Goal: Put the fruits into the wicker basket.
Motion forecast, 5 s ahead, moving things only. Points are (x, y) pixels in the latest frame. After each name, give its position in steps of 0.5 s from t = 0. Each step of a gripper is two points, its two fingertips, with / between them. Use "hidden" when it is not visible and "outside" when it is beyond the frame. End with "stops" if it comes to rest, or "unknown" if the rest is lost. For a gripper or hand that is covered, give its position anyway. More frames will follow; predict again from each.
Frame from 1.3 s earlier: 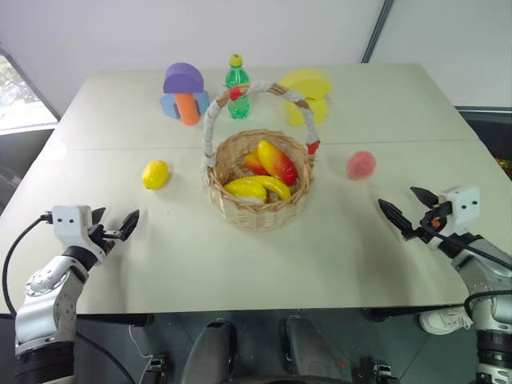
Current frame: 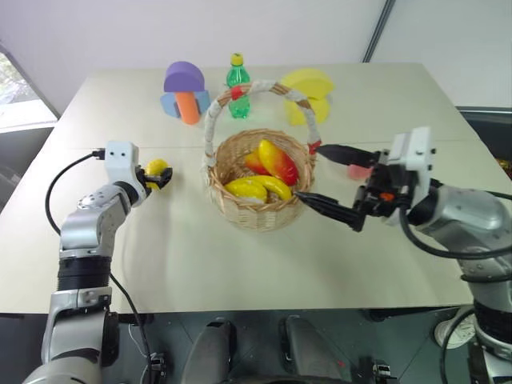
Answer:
yellow lemon: (155, 174) (156, 166) (200, 162) (267, 164) (272, 177) (277, 190) (280, 198) (280, 198) (282, 199) (281, 198) (316, 171)
pink peach: (361, 165) (361, 165) (361, 165) (361, 165) (363, 163) (364, 162) (356, 164) (315, 173) (279, 174) (275, 174) (315, 152)
wicker basket: (260, 168) (260, 168) (260, 168) (260, 168) (260, 168) (260, 168) (260, 168) (260, 168) (260, 168) (260, 168) (304, 138)
left gripper: (171, 168)/(142, 166) (171, 165)/(142, 161) (214, 166)/(187, 156) (282, 173)/(257, 152) (284, 187)/(261, 160) (287, 200)/(265, 167) (268, 208)/(248, 174) (236, 208)/(217, 177) (232, 206)/(211, 178) (238, 202)/(217, 172) (242, 201)/(221, 171)
right gripper: (294, 193)/(315, 149) (282, 206)/(297, 159) (291, 204)/(308, 161) (312, 192)/(333, 159) (331, 177)/(350, 156) (349, 163)/(367, 153) (352, 160)/(369, 150) (306, 169)/(326, 148) (270, 187)/(292, 152) (294, 160)/(321, 142) (347, 134)/(365, 126)

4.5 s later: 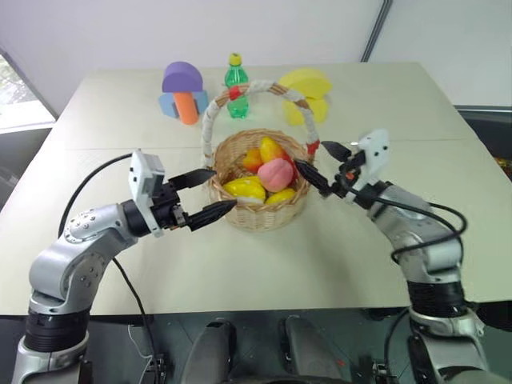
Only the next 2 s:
yellow lemon: (281, 198) (316, 171) (369, 162) (407, 164) (406, 164)
pink peach: (275, 174) (315, 152) (374, 148) (417, 153) (416, 153)
wicker basket: (260, 168) (304, 138) (368, 132) (413, 137) (413, 137)
left gripper: (238, 202)/(217, 172) (242, 201)/(221, 171) (248, 200)/(228, 171) (238, 198)/(217, 172) (213, 194)/(189, 175)
right gripper: (294, 160)/(321, 142) (347, 134)/(365, 126) (407, 132)/(423, 132) (442, 152)/(467, 149) (402, 184)/(434, 168)

